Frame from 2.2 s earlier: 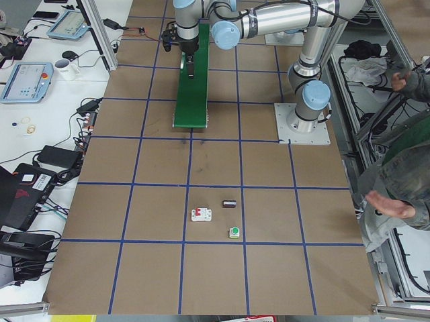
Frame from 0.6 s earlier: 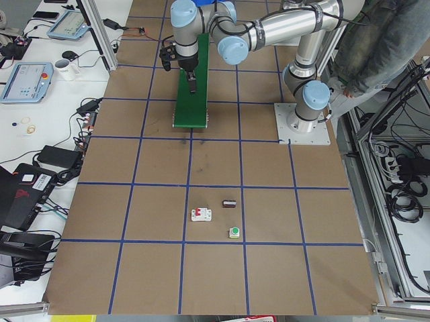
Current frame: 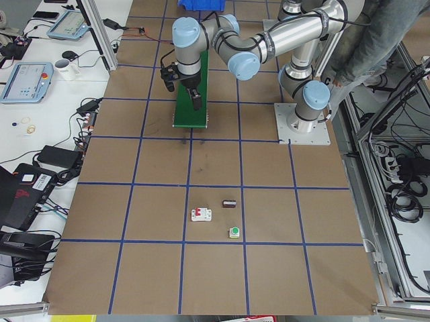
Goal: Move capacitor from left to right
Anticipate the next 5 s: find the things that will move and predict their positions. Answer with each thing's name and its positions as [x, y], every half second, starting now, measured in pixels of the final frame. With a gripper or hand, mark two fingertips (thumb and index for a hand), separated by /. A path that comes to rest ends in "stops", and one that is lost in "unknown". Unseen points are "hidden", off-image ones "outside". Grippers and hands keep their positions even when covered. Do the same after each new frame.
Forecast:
human hand on the left: [335, 80]/[335, 85] outside outside outside outside outside outside outside outside outside [348, 53]/[345, 57]
robot's left gripper: [199, 118]/[190, 102] [208, 137]/[199, 121] [217, 162]/[214, 144] [220, 178]/[219, 159] [219, 197]/[219, 178] [222, 201]/[221, 182] [224, 202]/[223, 184] [229, 205]/[229, 187] [231, 207]/[232, 189] [235, 209]/[235, 193] [236, 209]/[236, 194]

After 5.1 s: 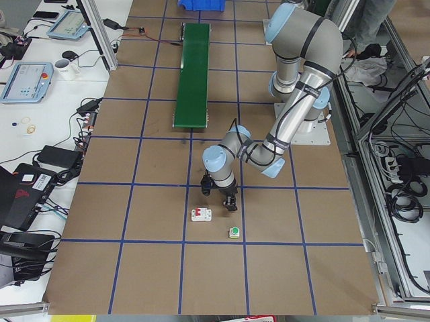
dark cylindrical capacitor: [229, 204] [229, 204] [229, 204] [229, 204] [229, 204] [230, 204] [229, 200] [225, 189] [216, 170] [202, 144] [199, 134]
human hand on the left: [348, 53]/[345, 57] [347, 52]/[344, 56] [347, 50]/[344, 54] [346, 49]/[343, 53] outside outside outside outside outside [349, 44]/[349, 48] outside
robot's left gripper: [235, 209]/[236, 194] [230, 207]/[230, 193] [222, 206]/[222, 193] [224, 208]/[224, 194] [226, 208]/[226, 196] [229, 208]/[229, 201] [231, 209]/[231, 202] [230, 201]/[229, 195] [215, 178]/[215, 172] [200, 150]/[200, 145] [199, 137]/[199, 132]

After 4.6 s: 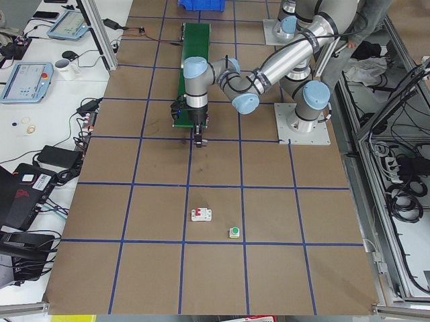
dark cylindrical capacitor: [201, 142] [199, 132] [197, 124] [195, 119] [193, 114] [190, 112] [186, 110] [187, 103] [187, 96] [188, 90] [188, 85]
human hand on the left: [349, 44]/[349, 48] outside outside outside [357, 36]/[359, 38] [355, 32]/[357, 34] [352, 25]/[354, 28] outside outside outside [345, 36]/[345, 40]
robot's left gripper: [199, 148]/[200, 143] [198, 135]/[198, 130] [195, 123]/[195, 118] [193, 114]/[194, 109] [192, 115]/[193, 110] [187, 117]/[188, 111] [179, 116]/[182, 103] [168, 108]/[172, 95] [158, 101]/[162, 88] [156, 98]/[161, 85] [157, 94]/[162, 81]

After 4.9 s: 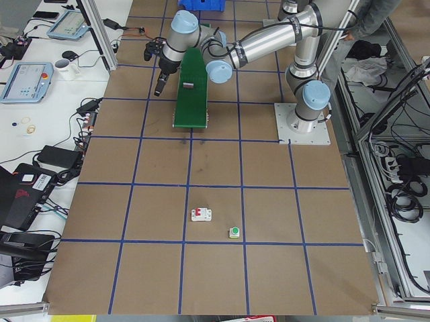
dark cylindrical capacitor: [188, 85] [188, 80] [189, 74] [189, 69] [190, 65] [190, 60] [191, 55] [191, 51] [191, 47] [191, 42] hidden
robot's left gripper: [157, 95]/[161, 82] [180, 87]/[184, 73] [198, 84]/[199, 69] [202, 81]/[202, 66] [202, 71]/[203, 57] [200, 71]/[200, 58] stops
robot's right gripper: [204, 2]/outside [202, 10]/[203, 2] [200, 15]/[201, 8] [200, 20]/[201, 14] [201, 24]/[202, 18] [201, 26]/[202, 21] [201, 27]/[202, 22] [200, 27]/[201, 22] [198, 28]/[200, 23] stops

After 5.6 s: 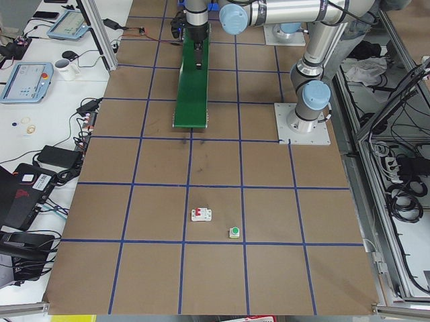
robot's right gripper: [195, 30]/[197, 25] [196, 32]/[197, 27] [197, 31]/[197, 29] [196, 23]/[197, 20] [197, 1]/outside outside outside outside outside stops

